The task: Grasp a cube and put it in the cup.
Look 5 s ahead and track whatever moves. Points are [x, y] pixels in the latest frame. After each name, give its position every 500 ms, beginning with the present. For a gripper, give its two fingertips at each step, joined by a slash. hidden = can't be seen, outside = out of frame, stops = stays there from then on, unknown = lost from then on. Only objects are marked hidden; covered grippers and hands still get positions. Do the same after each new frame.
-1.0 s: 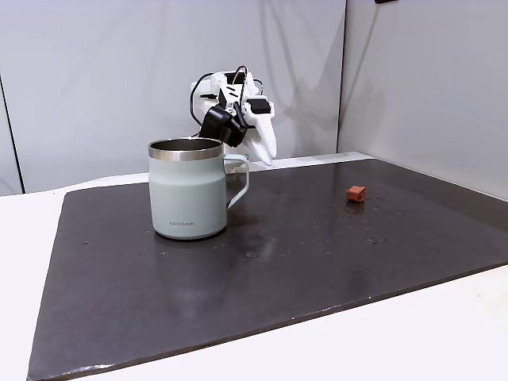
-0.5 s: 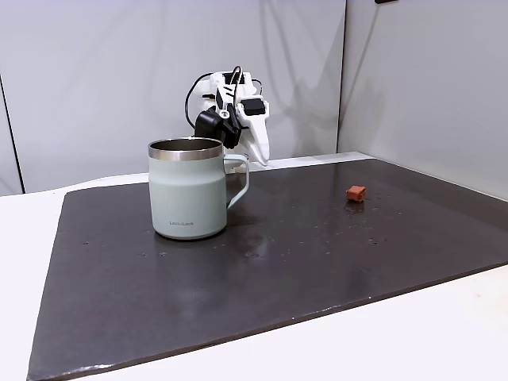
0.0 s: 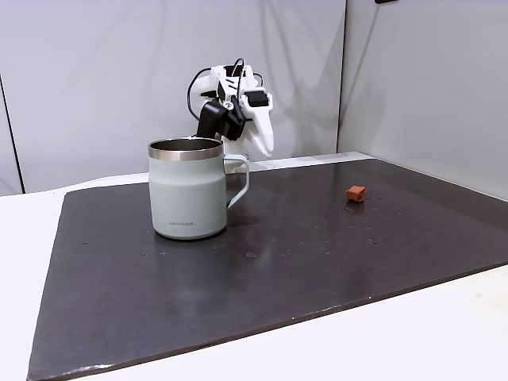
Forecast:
small red-orange cube: [356, 194] [356, 194] [356, 194] [356, 194] [356, 194] [356, 194] [356, 194] [353, 193] [354, 180] [355, 142] [319, 110]
gripper: [266, 158]/[266, 158] [303, 117]/[303, 117] [339, 130]/[339, 130] [350, 149]/[350, 149] [352, 159]/[371, 156] [348, 176]/[370, 178] [352, 195]/[374, 201] [350, 199]/[368, 204] [351, 198]/[357, 199] [357, 143]/[362, 141] [336, 112]/[340, 109]

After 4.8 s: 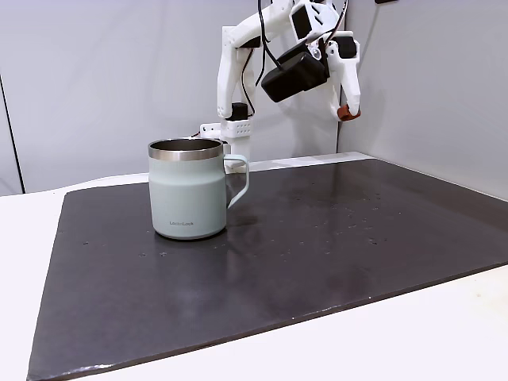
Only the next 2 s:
small red-orange cube: [348, 113] [274, 106] [198, 106] [183, 135] hidden
gripper: [344, 120]/[349, 118] [283, 113]/[284, 110] [184, 118]/[182, 115] [170, 145]/[168, 145] [179, 147]/[173, 147]

